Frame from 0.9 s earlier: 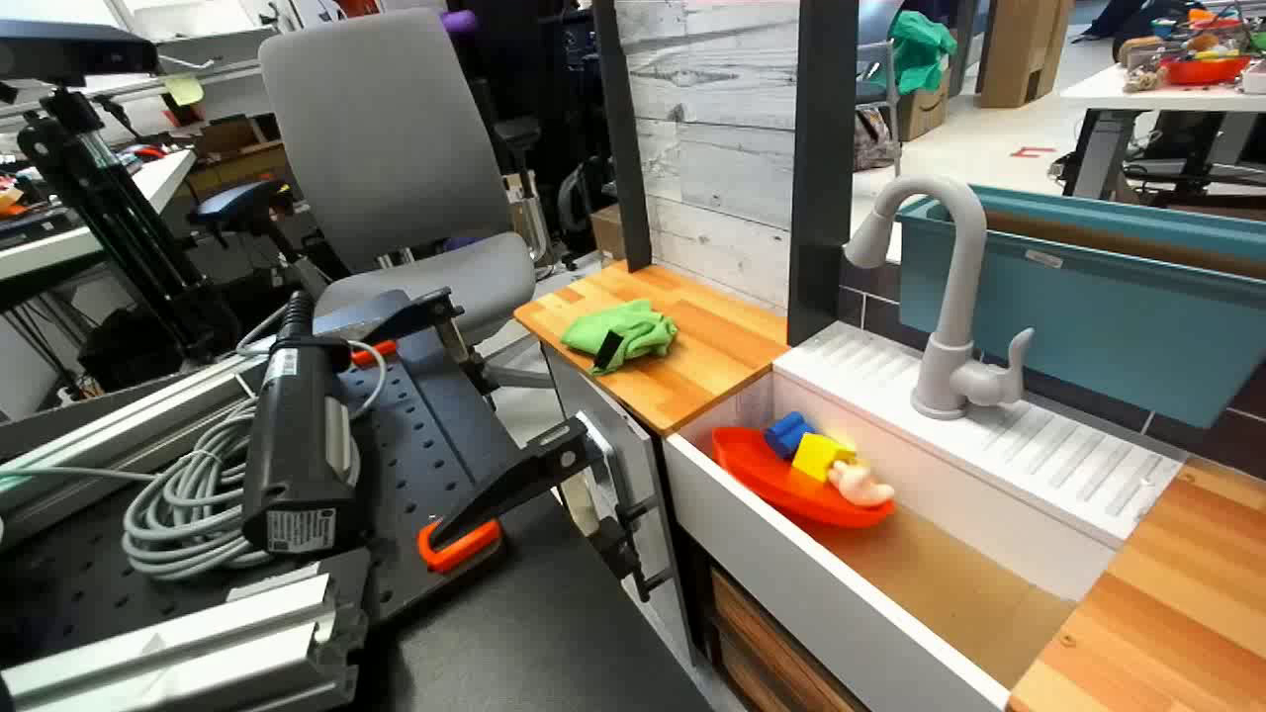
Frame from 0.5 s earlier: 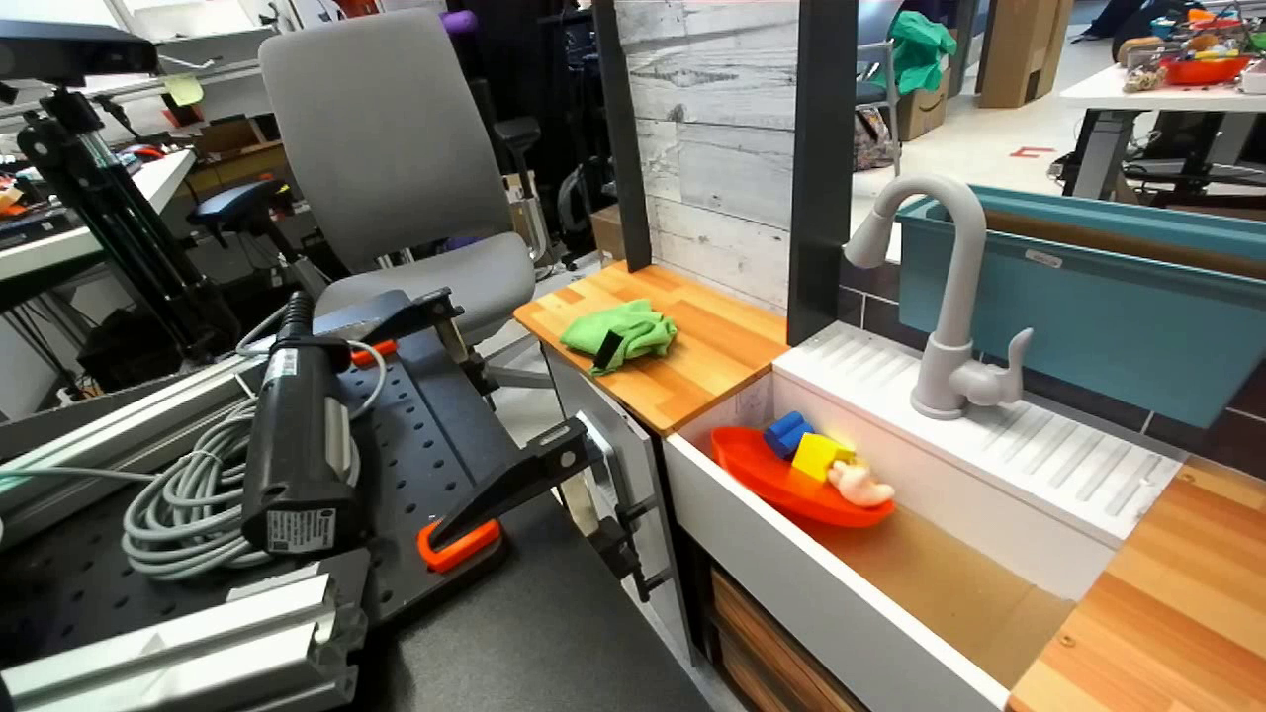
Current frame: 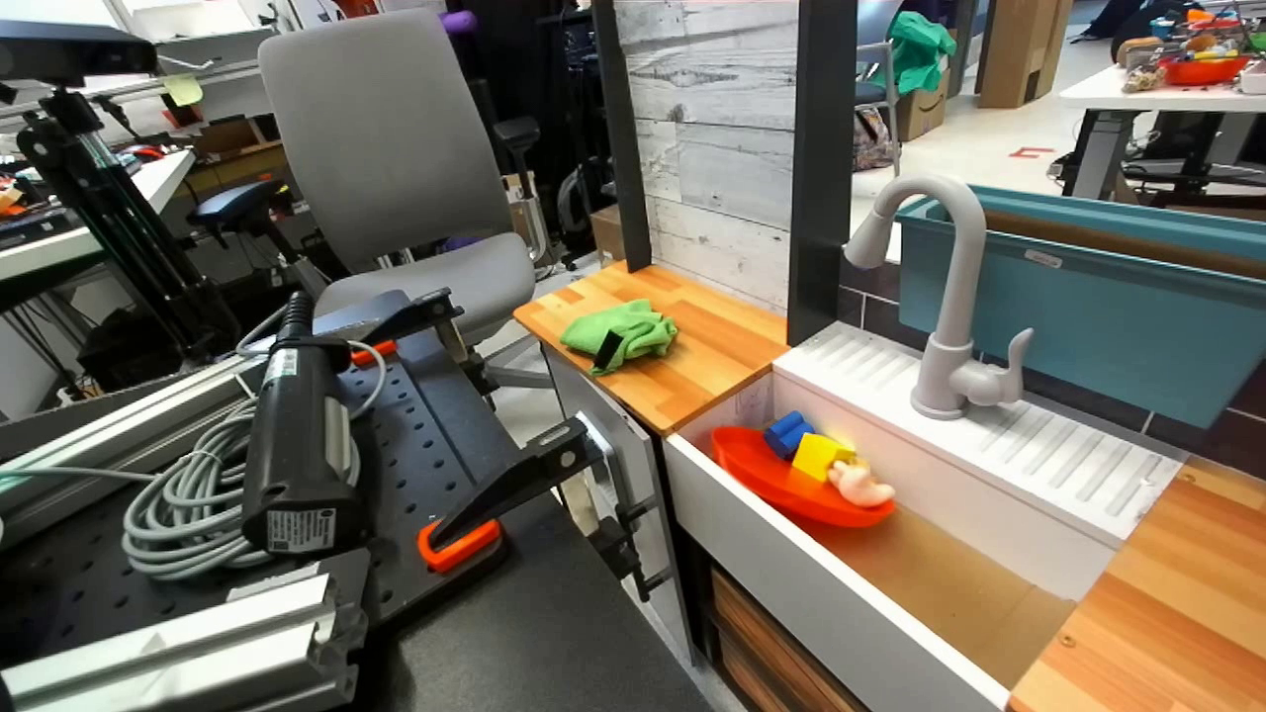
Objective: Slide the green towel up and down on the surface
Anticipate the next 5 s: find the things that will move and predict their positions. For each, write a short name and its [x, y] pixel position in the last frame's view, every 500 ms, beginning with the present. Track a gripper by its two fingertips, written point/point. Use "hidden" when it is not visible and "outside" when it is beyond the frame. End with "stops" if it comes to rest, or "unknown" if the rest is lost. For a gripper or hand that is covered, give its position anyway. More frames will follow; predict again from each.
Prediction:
green towel: [619, 334] [619, 334] [619, 334] [619, 334] [619, 334] [619, 334] [619, 334] [618, 336] [625, 332] [653, 318] [680, 309]
gripper: outside [445, 96]/[384, 101] [495, 109]/[442, 112] [567, 221]/[521, 207] [596, 312]/[553, 291] [606, 324]/[564, 302] [622, 309]/[580, 289] [613, 337]/[573, 315] [632, 345]/[592, 323] [662, 331]/[622, 310] [702, 314]/[663, 291]

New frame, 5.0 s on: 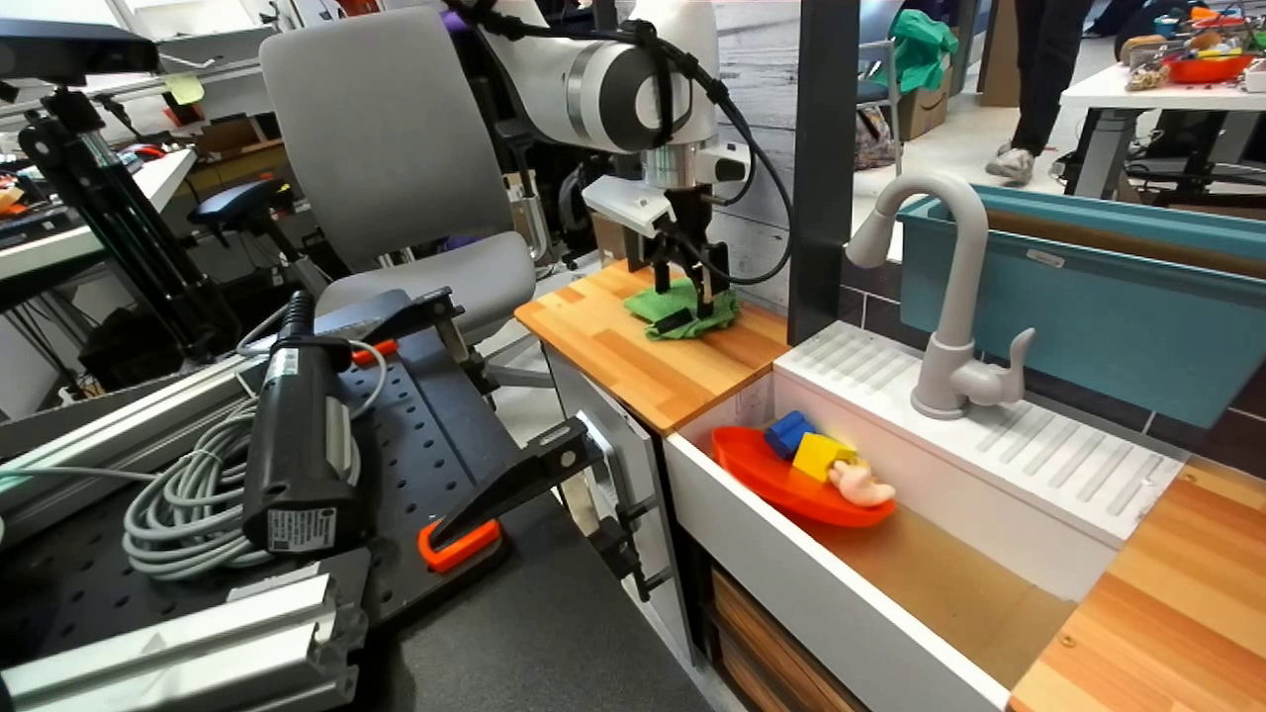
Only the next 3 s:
green towel: [680, 309] [678, 313] [678, 317] [676, 337] [666, 343] [657, 350] [651, 354]
gripper: [702, 314]/[663, 291] [719, 340]/[680, 314] [718, 348]/[680, 321] [716, 381]/[678, 349] [693, 398]/[656, 363] [661, 369]/[625, 336] [646, 358]/[609, 326]

